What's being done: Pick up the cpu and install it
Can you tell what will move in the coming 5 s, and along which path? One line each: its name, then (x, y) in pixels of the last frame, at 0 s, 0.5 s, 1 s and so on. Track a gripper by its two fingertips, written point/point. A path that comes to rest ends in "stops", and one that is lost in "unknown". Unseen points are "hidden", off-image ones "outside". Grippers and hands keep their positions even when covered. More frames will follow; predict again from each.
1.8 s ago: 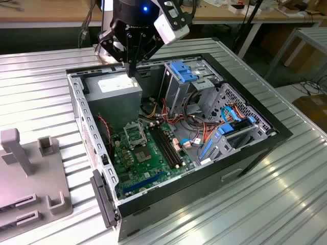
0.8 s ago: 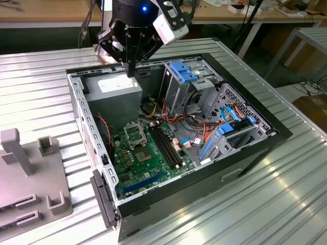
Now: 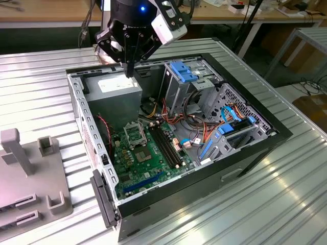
gripper: (129, 75)/(128, 75) (128, 75)/(128, 75) (127, 75)/(127, 75) (127, 75)/(126, 75) (126, 75)/(126, 75) (125, 75)/(125, 75) (125, 75)/(124, 75) (124, 75)/(124, 75) stops

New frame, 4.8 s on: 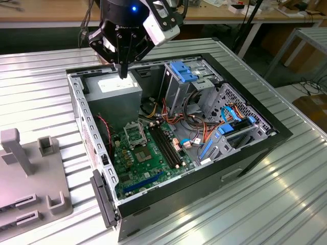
gripper: (122, 76)/(122, 76) (122, 76)/(121, 76) (121, 76)/(121, 76) (120, 76)/(120, 76) (119, 76)/(119, 76) (119, 76)/(118, 76) (118, 76)/(117, 76) (117, 76)/(117, 77) stops

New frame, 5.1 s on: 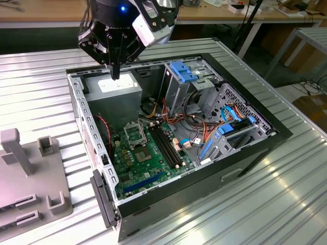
gripper: (115, 77)/(115, 77) (114, 77)/(113, 77) (112, 77)/(112, 77) (110, 78)/(109, 78) (108, 78)/(108, 78) (107, 78)/(107, 78) (106, 78)/(106, 78) (105, 78)/(105, 78) stops

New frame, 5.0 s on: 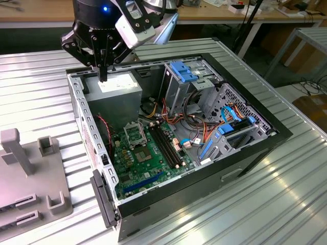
gripper: (102, 79)/(102, 79) (102, 79)/(102, 79) (102, 79)/(101, 79) (100, 79)/(100, 79) (98, 80)/(98, 80) (97, 80)/(96, 80) (95, 80)/(95, 80) (94, 80)/(94, 80) (93, 80)/(93, 80) (92, 80)/(91, 80) (89, 81)/(89, 81)

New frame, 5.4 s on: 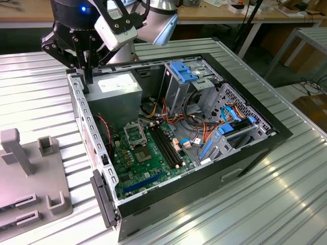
gripper: (88, 81)/(88, 81) (87, 81)/(87, 81) (85, 81)/(85, 81) (84, 82)/(84, 82) (82, 82)/(82, 82) (81, 82)/(81, 82) (80, 82)/(80, 82) (80, 82)/(80, 82) (79, 82)/(79, 82) (77, 83)/(77, 83) (75, 83)/(75, 83)

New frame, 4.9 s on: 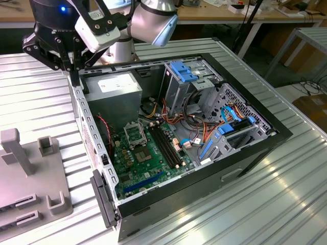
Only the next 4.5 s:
gripper: (75, 83)/(75, 83) (72, 83)/(72, 83) (68, 84)/(68, 84) (65, 84)/(65, 84) (65, 84)/(65, 84) (64, 85)/(64, 85) (63, 85)/(63, 85) (61, 85)/(61, 85) stops

